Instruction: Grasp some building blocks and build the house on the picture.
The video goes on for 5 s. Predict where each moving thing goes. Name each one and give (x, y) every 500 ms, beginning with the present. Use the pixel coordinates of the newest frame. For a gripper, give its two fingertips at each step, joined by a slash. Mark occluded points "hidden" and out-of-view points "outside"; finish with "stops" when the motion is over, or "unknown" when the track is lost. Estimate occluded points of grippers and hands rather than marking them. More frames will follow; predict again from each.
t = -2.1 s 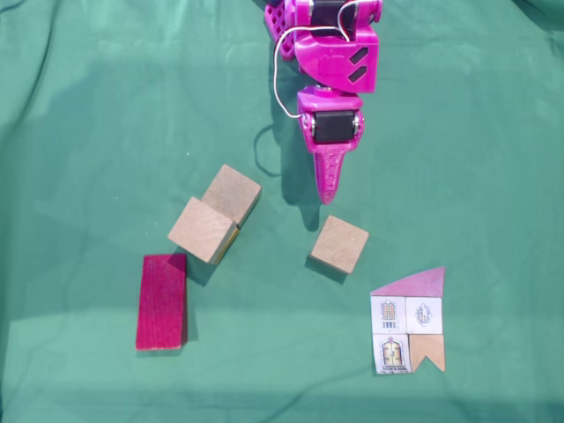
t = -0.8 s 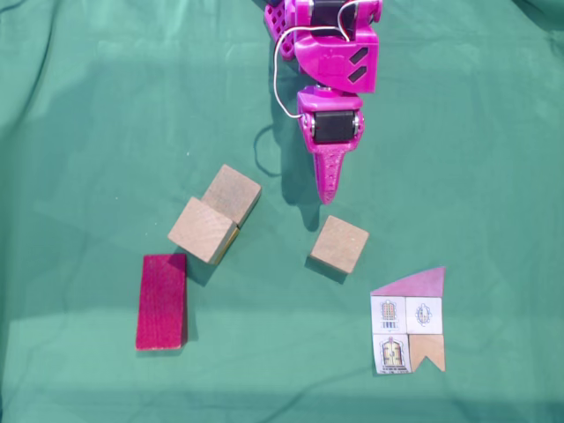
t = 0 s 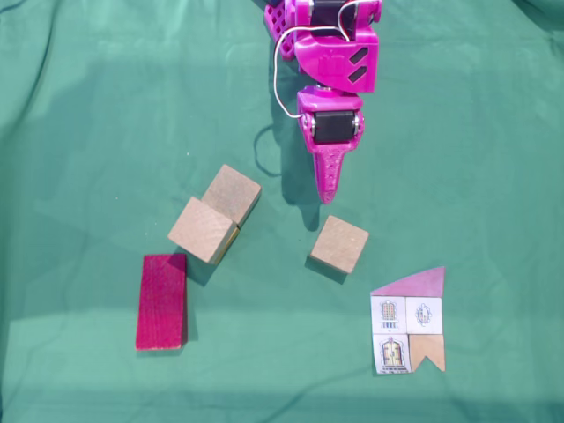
magenta gripper: (326, 203)/(326, 197) (329, 203)/(329, 197) (333, 212)/(333, 206) (343, 226)/(342, 220) (355, 241)/(354, 233) (356, 246)/(355, 238) (351, 244)/(351, 236) (340, 246)/(342, 236) (329, 249)/(332, 236) (317, 251)/(323, 237) (310, 248)/(327, 217)

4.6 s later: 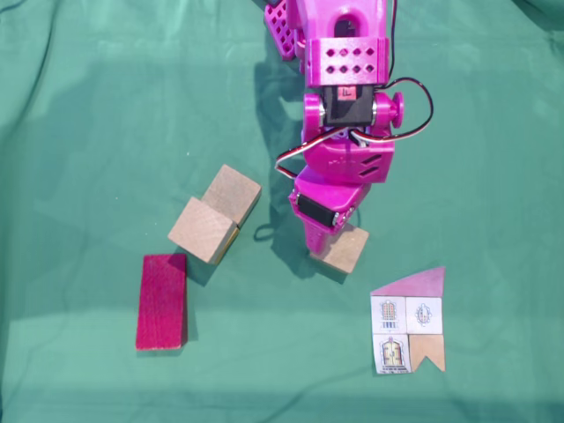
magenta gripper: (315, 252)/(321, 237) (309, 247)/(328, 212) (309, 248)/(334, 203) (313, 254)/(339, 204) (316, 262)/(342, 209) (317, 273)/(343, 217) (318, 282)/(344, 224) (318, 282)/(345, 226) (321, 278)/(345, 227) (324, 279)/(347, 230) (327, 280)/(349, 234)

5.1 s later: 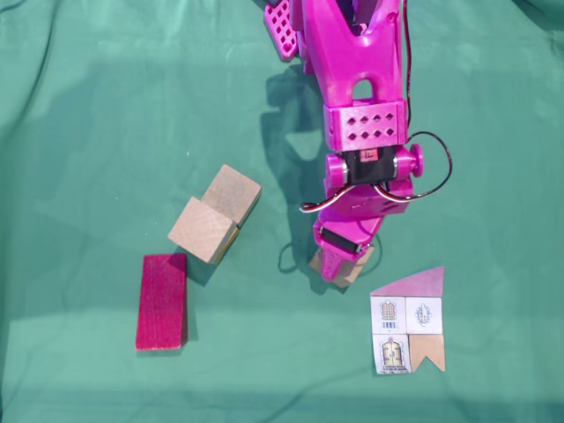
wooden cube: (342, 256) (342, 257) (342, 258) (342, 260) (343, 254) (341, 232) (325, 217) (306, 210) (298, 192) (276, 172) (264, 167)
magenta gripper: (328, 280)/(350, 234) (328, 280)/(350, 235) (328, 280)/(350, 235) (328, 280)/(350, 236) (329, 274)/(351, 230) (327, 252)/(350, 207) (310, 236)/(334, 192) (288, 228)/(314, 184) (281, 210)/(306, 166) (261, 190)/(284, 146) (248, 184)/(273, 142)

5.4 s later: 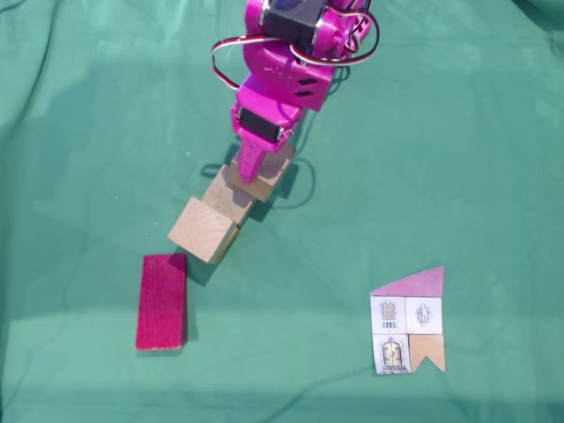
wooden cube: (263, 167) (247, 176) (245, 181) (244, 186) (242, 189) (241, 188) (235, 185) stops
magenta gripper: (247, 183)/(271, 142) (231, 189)/(256, 147) (229, 193)/(254, 152) (226, 198)/(252, 157) (225, 202)/(251, 160) (223, 202)/(250, 160) (217, 198)/(245, 157) stops

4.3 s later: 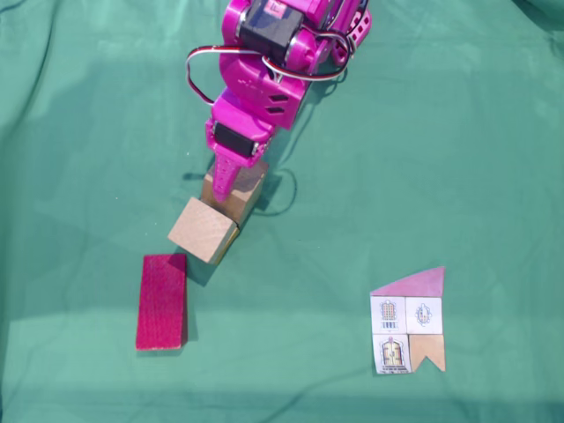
magenta gripper: (219, 201)/(241, 158) (219, 201)/(241, 158) (219, 201)/(241, 158) (219, 201)/(241, 158) (219, 202)/(241, 158) (217, 206)/(241, 158) (208, 209)/(234, 166) (197, 212)/(226, 176) (171, 238)/(202, 201) (135, 279)/(167, 234) (112, 283)/(130, 237)

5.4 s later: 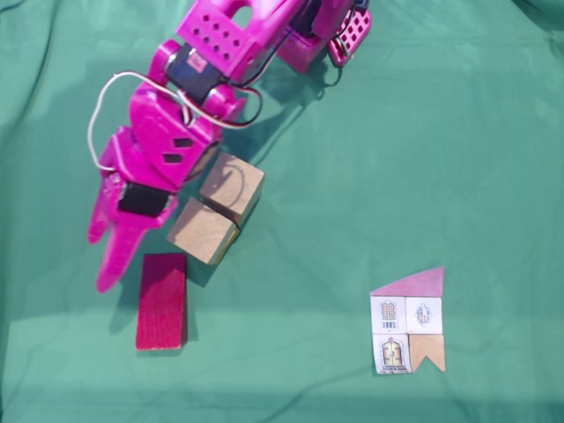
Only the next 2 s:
magenta gripper: (101, 290)/(93, 241) (123, 294)/(96, 245) (130, 303)/(97, 256) (131, 311)/(89, 266) (150, 312)/(101, 273)

